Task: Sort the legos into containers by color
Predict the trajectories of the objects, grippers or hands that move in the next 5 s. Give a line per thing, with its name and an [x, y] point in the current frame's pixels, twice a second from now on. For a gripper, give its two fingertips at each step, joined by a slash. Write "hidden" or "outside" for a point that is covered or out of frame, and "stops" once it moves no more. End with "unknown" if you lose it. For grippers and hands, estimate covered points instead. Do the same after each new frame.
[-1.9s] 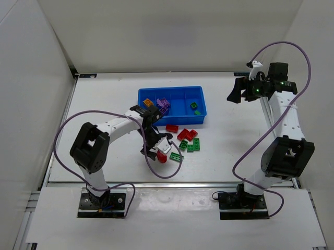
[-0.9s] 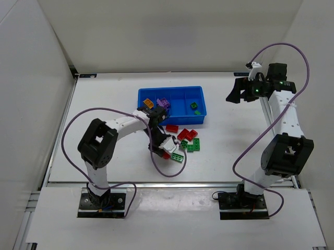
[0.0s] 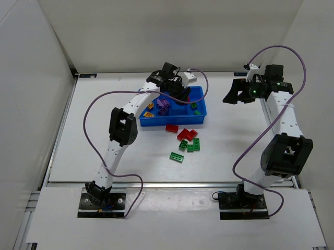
red lego brick: [172, 128] [172, 128] [172, 128] [172, 128] [173, 129] hidden [174, 121] [181, 89] [179, 102] stops
robot's left gripper: [182, 97]/[187, 104] [173, 91]/[182, 99] [142, 56]/[154, 61] [124, 71]/[138, 76] [123, 72]/[137, 77] [123, 72]/[137, 77] [125, 77]/[139, 82] [126, 80]/[140, 85] [127, 79]/[141, 84] [146, 98]/[155, 106] [173, 129]/[180, 138]
robot's right gripper: [224, 100]/[236, 99] [217, 102]/[229, 99] [180, 126]/[183, 116] [176, 136]/[179, 127] [171, 137]/[175, 126] [172, 133]/[174, 127] [177, 127]/[178, 124] [183, 93]/[185, 90] [176, 105]/[180, 100] [181, 107]/[189, 99] [220, 113]/[233, 107]

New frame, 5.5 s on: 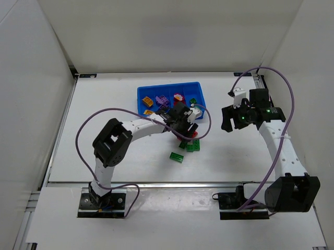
red lego brick: [183, 134] [183, 134] [186, 129] [185, 91] [184, 90] [178, 104] stops
robot's left gripper: [181, 133]/[190, 140] [180, 132]/[188, 138] [181, 132]/[185, 136] [181, 83]/[186, 86] [180, 97]/[185, 100] [169, 93]/[181, 98] [148, 65]/[163, 68] [109, 78]/[124, 77] [109, 82]/[124, 82] stops
robot's right gripper: [222, 127]/[235, 122] [221, 128]/[233, 123] [220, 128]/[232, 123] [216, 134]/[226, 129] [212, 136]/[221, 130] [207, 140]/[215, 131] [188, 143]/[191, 131] [173, 153]/[175, 142] [173, 160]/[175, 149] [175, 163]/[177, 153] [171, 154]/[173, 149]

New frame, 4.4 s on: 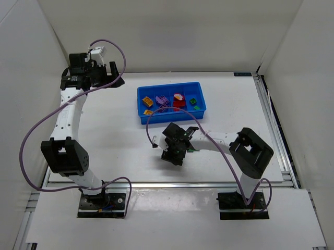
square green lego brick: hidden [183, 145] [183, 145] [183, 145] [183, 145] [183, 145] [183, 145] [184, 144] [184, 144] [187, 134] hidden
robot's left gripper: [109, 82]/[124, 82] [109, 83]/[124, 82] [117, 85]/[131, 85] [127, 85]/[140, 86] [151, 112]/[162, 117] [171, 139]/[182, 144] [176, 143]/[188, 148] [179, 140]/[185, 142] [184, 141]/[185, 141] [191, 114]/[192, 115] [191, 95]/[192, 96]
robot's right gripper: [175, 164]/[177, 153] [173, 156]/[174, 151] [184, 92]/[188, 88] [192, 99]/[196, 97] [189, 99]/[199, 94] [229, 106]/[242, 103] [233, 114]/[247, 112] [232, 114]/[245, 112] [232, 114]/[244, 113] [229, 115]/[241, 114] [227, 115]/[238, 114]

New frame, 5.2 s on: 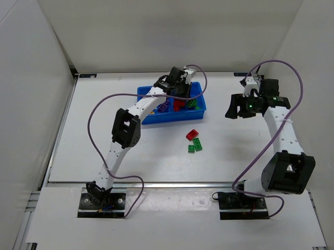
red lego brick: [192, 135] [192, 135] [192, 135] [192, 135] [192, 135] [192, 135] [192, 135] [192, 134] hidden [178, 103] [178, 104]
robot's left gripper: [189, 99]/[190, 100] [185, 92]/[196, 96] [140, 53]/[154, 54] [117, 73]/[132, 72] [117, 76]/[132, 75] [118, 76]/[133, 75] [118, 77]/[133, 76] [117, 82]/[133, 83] [109, 84]/[123, 81] [112, 85]/[126, 83] [130, 87]/[142, 90]
robot's right gripper: [226, 115]/[238, 114] [219, 119]/[229, 115] [198, 133]/[202, 122] [184, 141]/[194, 133] [189, 141]/[201, 132] [187, 139]/[199, 129] [188, 138]/[196, 132] [184, 128]/[192, 121] [176, 93]/[184, 87] [174, 101]/[183, 95] [179, 99]/[189, 91]

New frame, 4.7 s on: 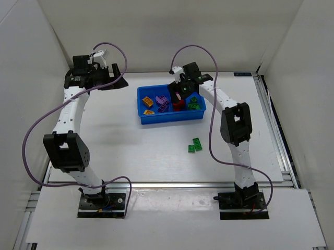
small green lego brick: [192, 149] [192, 149] [192, 149] [192, 149] [192, 149] hidden hidden hidden hidden [187, 96] [187, 96]
robot's left gripper: [115, 85]/[128, 84] [152, 103]/[161, 111] [182, 149]/[181, 161] [187, 148]/[185, 159] [189, 143]/[188, 154] [193, 145]/[193, 151] [197, 134]/[197, 140] [200, 81]/[203, 86] [190, 96]/[195, 105] [183, 70]/[194, 81] [117, 52]/[137, 59]
robot's right gripper: [172, 102]/[181, 95] [209, 96]/[221, 88] [247, 119]/[263, 116] [245, 118]/[260, 117] [244, 118]/[259, 117] [244, 118]/[259, 117] [240, 121]/[254, 120] [234, 122]/[247, 121] [231, 123]/[244, 122] [212, 129]/[223, 124] [197, 144]/[208, 138]

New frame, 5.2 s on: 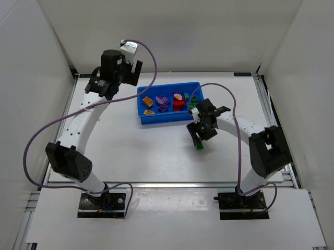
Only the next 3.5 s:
long green lego brick: [198, 144] [198, 144] [198, 142] [187, 106] [195, 99] [192, 103] stops
robot's left gripper: [117, 67]/[135, 74] [112, 74]/[130, 79] [112, 78]/[130, 84] [117, 79]/[134, 86] [118, 80]/[135, 87] [115, 85]/[132, 89] [106, 101]/[122, 101] [93, 119]/[110, 117]
robot's right gripper: [195, 145]/[206, 139] [193, 146]/[204, 140] [195, 144]/[199, 141] [183, 102]/[187, 100] [191, 99]/[196, 97] [187, 103]/[198, 99] [203, 87]/[216, 80] [224, 117]/[238, 113]

